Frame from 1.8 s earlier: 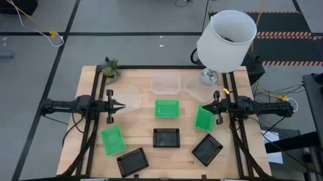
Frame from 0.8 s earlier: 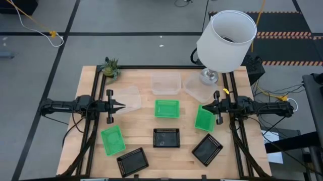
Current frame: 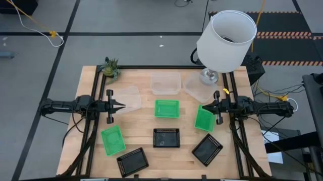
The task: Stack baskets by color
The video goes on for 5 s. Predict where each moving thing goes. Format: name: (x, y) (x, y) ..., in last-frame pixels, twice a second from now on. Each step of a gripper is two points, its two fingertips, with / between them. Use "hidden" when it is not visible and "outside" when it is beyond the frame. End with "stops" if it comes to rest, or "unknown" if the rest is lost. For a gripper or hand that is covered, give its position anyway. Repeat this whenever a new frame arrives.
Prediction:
robot's left gripper: (126, 106)/(126, 107) (126, 106)/(126, 107) (126, 106)/(126, 107) (126, 106)/(126, 107) (126, 106)/(126, 107) (126, 106)/(126, 107) (126, 106)/(126, 107) (126, 106)/(126, 107) (123, 103)/(123, 104) (121, 99)/(121, 100) (125, 93)/(124, 94)
robot's right gripper: (202, 108)/(202, 108) (202, 108)/(202, 108) (202, 108)/(202, 108) (203, 107)/(203, 107) (205, 103)/(205, 103) (207, 99)/(207, 99) (207, 96)/(207, 96) (206, 96)/(206, 96) (202, 97)/(202, 97) (201, 97)/(201, 97) (197, 101)/(197, 101)

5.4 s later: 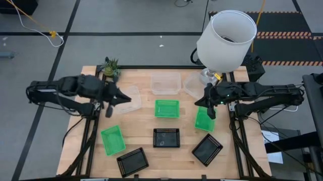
green plastic basket: (205, 118) (205, 118) (205, 118) (205, 118) (204, 118) (198, 119) (191, 120) (187, 121) (185, 122) (184, 123) (182, 119)
robot's left gripper: (133, 101)/(133, 102) (147, 110)/(147, 111) (149, 112)/(149, 113) (151, 113)/(151, 114) (151, 113)/(151, 114) (152, 112)/(152, 114) (157, 113)/(156, 114) (170, 121)/(167, 130) (179, 126)/(176, 133) (178, 128)/(177, 130) (177, 127)/(177, 127)
robot's right gripper: (194, 104)/(194, 104) (195, 116)/(195, 116) (196, 133)/(196, 127) (198, 131)/(199, 126) (200, 130)/(200, 130) (198, 130)/(198, 130) (195, 131)/(195, 131) (192, 133)/(192, 132) (191, 133)/(191, 133) (191, 133)/(191, 133) (188, 133)/(187, 129)

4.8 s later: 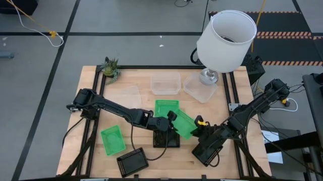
green plastic basket: (184, 123) (181, 114) (171, 109) (169, 103) (168, 104) (168, 104) stops
robot's left gripper: (177, 129)/(177, 130) (175, 121)/(175, 121) (168, 116)/(167, 117) (169, 111)/(169, 111) (167, 109)/(167, 109) (167, 112)/(167, 112) (167, 114)/(167, 115) (167, 112)/(167, 113) stops
robot's right gripper: (190, 134)/(190, 133) (188, 131)/(187, 124) (192, 128)/(192, 120) (199, 127)/(199, 120) stops

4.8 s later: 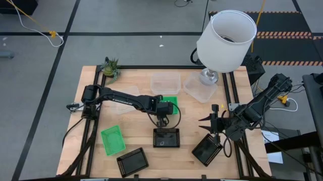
clear plastic basket: (125, 100) (125, 100) (125, 100) (125, 100) (125, 100) (125, 100) (125, 100) (125, 99) (127, 96) (134, 90) (144, 83)
robot's left gripper: (165, 111)/(165, 113) (166, 111)/(167, 115) (164, 110)/(164, 114) (143, 108)/(143, 112) (124, 107)/(125, 112) (120, 108)/(121, 113) (120, 109)/(121, 112) (121, 111)/(121, 112) (122, 108)/(122, 108) (129, 103)/(129, 103) (137, 95)/(137, 95)

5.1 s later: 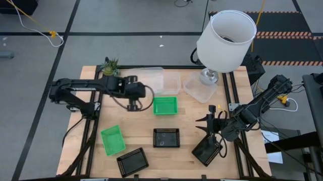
clear plastic basket: (146, 81) (158, 75) (165, 73) (167, 75) (168, 78) (167, 79) (166, 79) stops
robot's left gripper: (140, 93)/(140, 93) (151, 87)/(151, 87) (156, 84)/(156, 84) (159, 86)/(159, 86) (159, 88)/(159, 88) (158, 87)/(158, 88) (158, 89)/(157, 90) (159, 89)/(159, 89) (160, 87)/(159, 91) (158, 88)/(157, 92) (154, 87)/(154, 90)

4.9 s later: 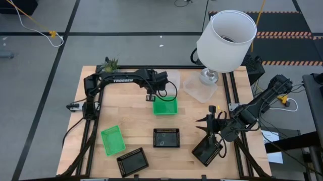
black plastic basket: (207, 150) (207, 150) (207, 150) (207, 150) (207, 150) (205, 147) (202, 144) (199, 141) (181, 135) (171, 133) (166, 134)
robot's left gripper: (154, 87)/(153, 90) (155, 87)/(154, 90) (159, 89)/(159, 92) (154, 106)/(154, 110) (154, 109)/(154, 112) (155, 109)/(155, 113) (153, 109)/(153, 113) (150, 108)/(150, 112) (140, 103)/(141, 107) (135, 101)/(136, 104) (135, 102)/(137, 105)
robot's right gripper: (196, 126)/(196, 121) (196, 126)/(196, 121) (196, 126)/(196, 122) (200, 143)/(199, 139) (214, 156)/(212, 151) (218, 156)/(216, 151) (217, 152)/(217, 152) (208, 149)/(208, 149) (188, 140)/(188, 140) (176, 146)/(176, 145) (171, 145)/(171, 145)

